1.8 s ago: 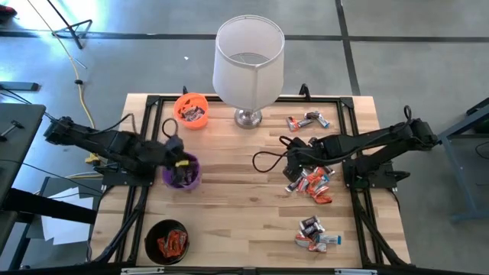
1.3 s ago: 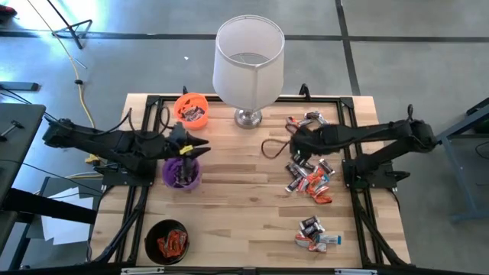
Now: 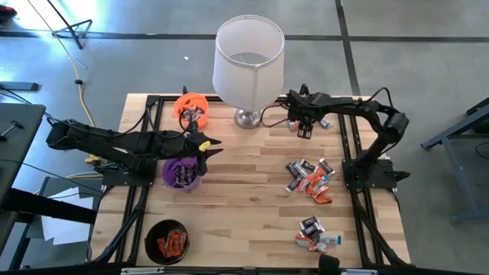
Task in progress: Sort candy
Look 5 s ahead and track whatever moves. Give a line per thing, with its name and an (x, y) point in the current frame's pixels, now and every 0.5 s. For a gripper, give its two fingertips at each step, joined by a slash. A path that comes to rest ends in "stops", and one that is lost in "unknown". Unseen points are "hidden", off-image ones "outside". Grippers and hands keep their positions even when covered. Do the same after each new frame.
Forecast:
dark brown wrapped candy bar: hidden hidden hidden hidden hidden hidden (254, 157) (252, 154) (249, 149) stops
robot's left gripper: (221, 142)/(223, 148) (222, 138)/(223, 144) (222, 138)/(223, 144) (222, 141)/(223, 147) (223, 143)/(224, 149) (241, 154)/(241, 160) (243, 151)/(243, 158) (244, 147)/(244, 156) (244, 143)/(244, 152) (244, 143)/(245, 152) (245, 147)/(244, 156)
robot's right gripper: (304, 125)/(307, 117) (304, 128)/(306, 121) (303, 130)/(304, 126) (299, 133)/(299, 133) (274, 150)/(274, 150) (256, 160)/(256, 160) (254, 158)/(254, 158) (253, 156)/(253, 156) (246, 148)/(246, 148) (245, 150)/(245, 150) (244, 152)/(244, 152)

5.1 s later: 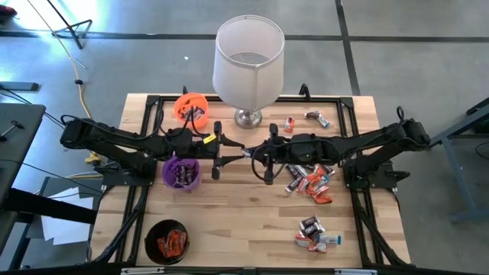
dark brown wrapped candy bar: (246, 152) (243, 153) (242, 152) (241, 147) hidden hidden hidden hidden hidden (182, 173) (182, 173)
robot's left gripper: (245, 148)/(244, 157) (245, 149)/(244, 158) (245, 153)/(245, 153) (245, 151)/(245, 152) (230, 136)/(230, 136) (186, 141)/(187, 141) (178, 163)/(179, 164) (185, 174)/(186, 176) (204, 158)/(205, 162) (227, 143)/(228, 147) (234, 141)/(235, 145)
robot's right gripper: (244, 152)/(244, 152) (240, 152)/(240, 151) (240, 152)/(240, 150) (241, 156)/(242, 145) (266, 152)/(269, 142) (280, 142)/(287, 135) (285, 125)/(293, 119) (291, 135)/(298, 128) (300, 142)/(306, 136) (314, 137)/(320, 130) (313, 123)/(318, 117)

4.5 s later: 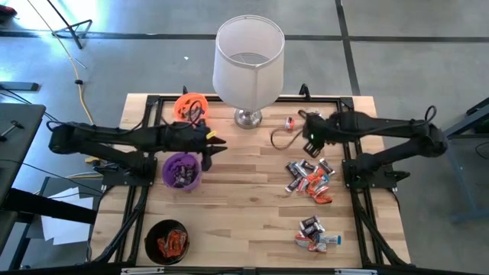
brown and silver wrapped candy bar: (312, 115) hidden hidden hidden hidden hidden hidden hidden hidden hidden (248, 145)
robot's left gripper: (226, 143)/(227, 147) (234, 141)/(235, 146) (234, 134)/(235, 138) (234, 132)/(234, 137) (234, 132)/(234, 137) (234, 132)/(235, 136) (236, 141)/(236, 145) (241, 145)/(241, 149) (243, 141)/(243, 147) stops
robot's right gripper: (313, 138)/(320, 131) (313, 123)/(318, 117) (307, 121)/(309, 114) (311, 115)/(314, 109) (310, 120)/(313, 113) (310, 121)/(310, 121) (303, 133)/(303, 133) (275, 142)/(275, 142) (256, 147)/(256, 147) (252, 145)/(252, 144) (248, 146)/(248, 145)

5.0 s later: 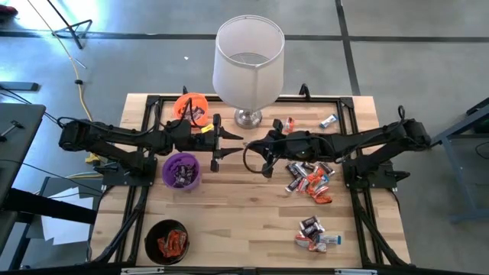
robot's left gripper: (244, 140)/(243, 148) (244, 139)/(243, 147) (251, 143)/(250, 152) (252, 143)/(251, 151) (252, 146)/(252, 148) (252, 147)/(252, 147) (249, 145)/(249, 145) (218, 147)/(218, 147) (180, 165)/(180, 165) (179, 172)/(181, 174) (206, 156)/(207, 158)
robot's right gripper: (248, 146)/(248, 145) (244, 144)/(244, 144) (241, 145)/(241, 144) (240, 144)/(240, 143) (240, 147)/(240, 147) (239, 149)/(240, 145) (246, 144)/(249, 136) (271, 164)/(273, 156) (279, 162)/(283, 155) (281, 162)/(285, 155) (288, 158)/(293, 152)

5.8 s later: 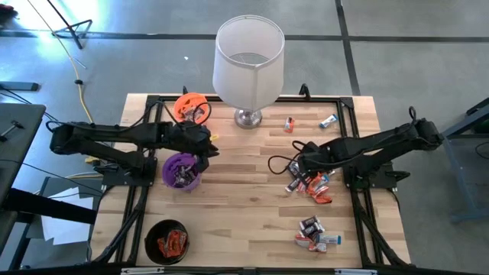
robot's left gripper: (218, 150)/(218, 153) (206, 128)/(207, 131) (201, 110)/(203, 113) (208, 126)/(209, 129) (213, 140)/(214, 143) (214, 136)/(214, 139) (214, 134)/(215, 138) (214, 134)/(215, 138) (205, 137)/(205, 141) (192, 135)/(192, 139) (190, 133)/(190, 137)
robot's right gripper: (307, 170)/(313, 165) (291, 154)/(297, 151) (293, 153)/(298, 151) (297, 162)/(300, 157) (300, 166)/(304, 161) (315, 140)/(320, 135) (324, 131)/(324, 124) (324, 124)/(330, 122) (322, 122)/(329, 124) (318, 127)/(324, 131) (317, 125)/(323, 124)

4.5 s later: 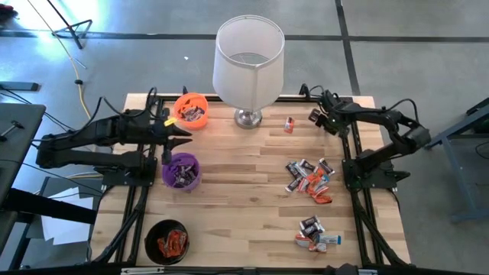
blue and silver wrapped candy bar: hidden hidden hidden hidden hidden hidden (332, 120) (326, 119) (321, 120) (324, 129) (327, 139)
robot's left gripper: (192, 135)/(192, 139) (190, 133)/(190, 137) (190, 129)/(191, 133) (190, 127)/(191, 131) (191, 126)/(192, 130) (191, 126)/(192, 130) (191, 126)/(192, 130) (190, 125)/(191, 129) (190, 125)/(191, 129) (190, 125)/(191, 129) (192, 131)/(192, 134)
robot's right gripper: (318, 127)/(324, 131) (317, 125)/(323, 124) (324, 132)/(329, 127) (322, 131)/(326, 125) (325, 123)/(327, 117) (330, 123)/(333, 118) (331, 125)/(333, 120) (331, 124)/(332, 122) (317, 120)/(317, 120) (307, 133)/(308, 133) (322, 138)/(322, 138)

